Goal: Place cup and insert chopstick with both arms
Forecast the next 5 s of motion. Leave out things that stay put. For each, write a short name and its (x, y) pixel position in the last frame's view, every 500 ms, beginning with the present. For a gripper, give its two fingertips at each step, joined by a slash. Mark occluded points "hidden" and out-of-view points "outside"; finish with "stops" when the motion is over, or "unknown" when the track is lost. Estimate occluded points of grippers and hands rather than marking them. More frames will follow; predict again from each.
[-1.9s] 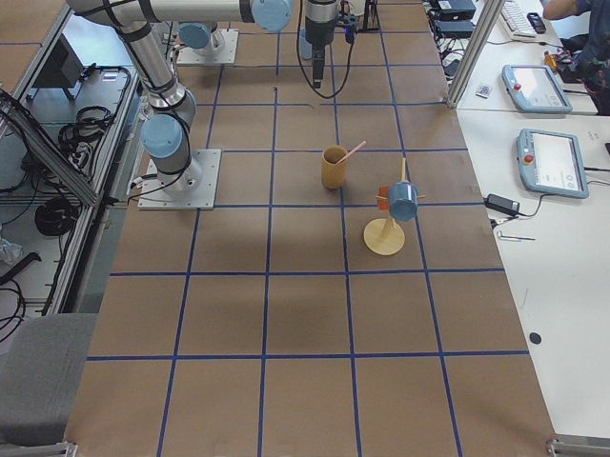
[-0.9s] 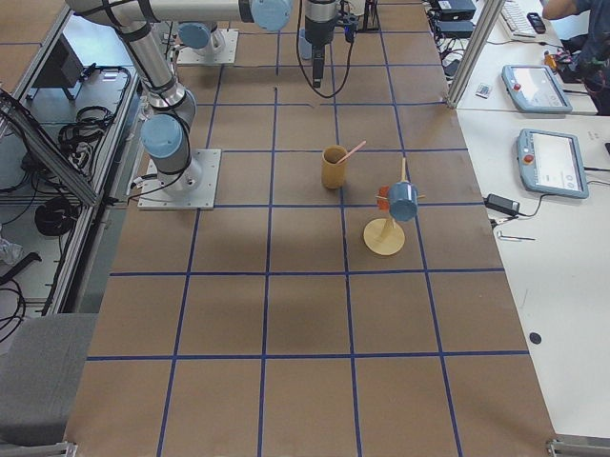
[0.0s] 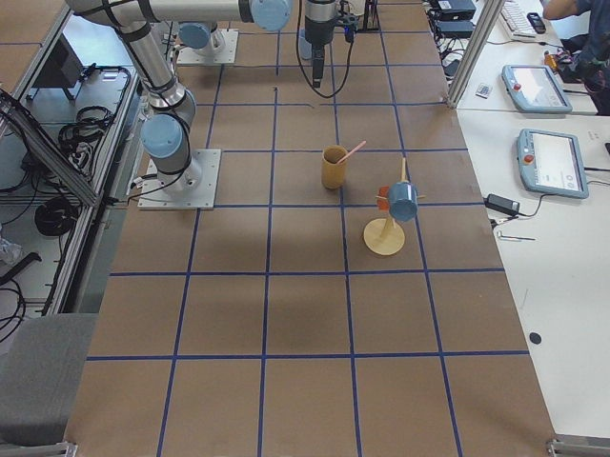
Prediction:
light blue cup: (307, 44) (307, 44) (307, 44) (307, 44) (307, 44) (307, 44) (311, 42) (316, 39) (321, 44) (328, 67) (333, 84)
pink chopstick: (346, 157) (346, 157) (346, 157) (346, 157) (346, 157) (346, 157) (346, 157) (346, 157) (348, 153) (356, 138) (362, 118)
right gripper: (317, 88)/(317, 84) (318, 88)/(318, 84) (319, 88)/(319, 84) (326, 101)/(326, 97) (335, 118)/(335, 113) (345, 146)/(345, 138) (351, 149)/(350, 143) (355, 149)/(354, 145) (361, 144)/(360, 140) (369, 126)/(368, 122) (376, 101)/(376, 97)
left gripper: outside outside outside outside outside (305, 29)/(305, 24) (309, 29)/(309, 24) (315, 29)/(314, 25) (320, 36)/(319, 33) (326, 60)/(324, 57) (331, 77)/(327, 75)

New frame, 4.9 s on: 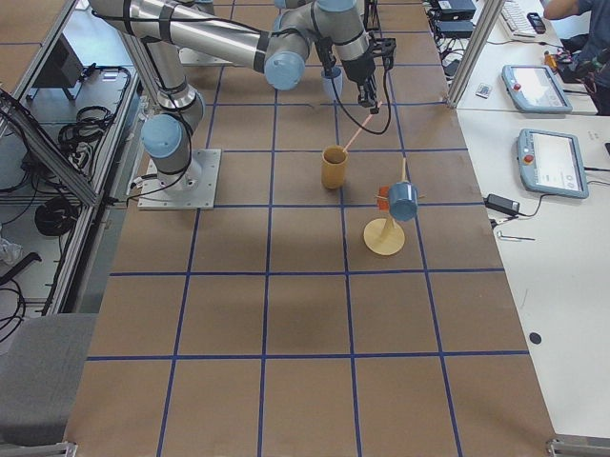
pink chopstick: (361, 128) (365, 92) (366, 68) (363, 57) (359, 51) (354, 59) (348, 72) (345, 79) stops
right gripper: (376, 112)/(375, 109) (379, 71)/(378, 68) (378, 47)/(377, 44) (373, 38)/(372, 35) (366, 31)/(365, 29) (361, 34)/(360, 30) (356, 40)/(355, 35) (354, 45)/(353, 40) (354, 51)/(353, 46) (352, 58)/(351, 52) (341, 71)/(340, 65)

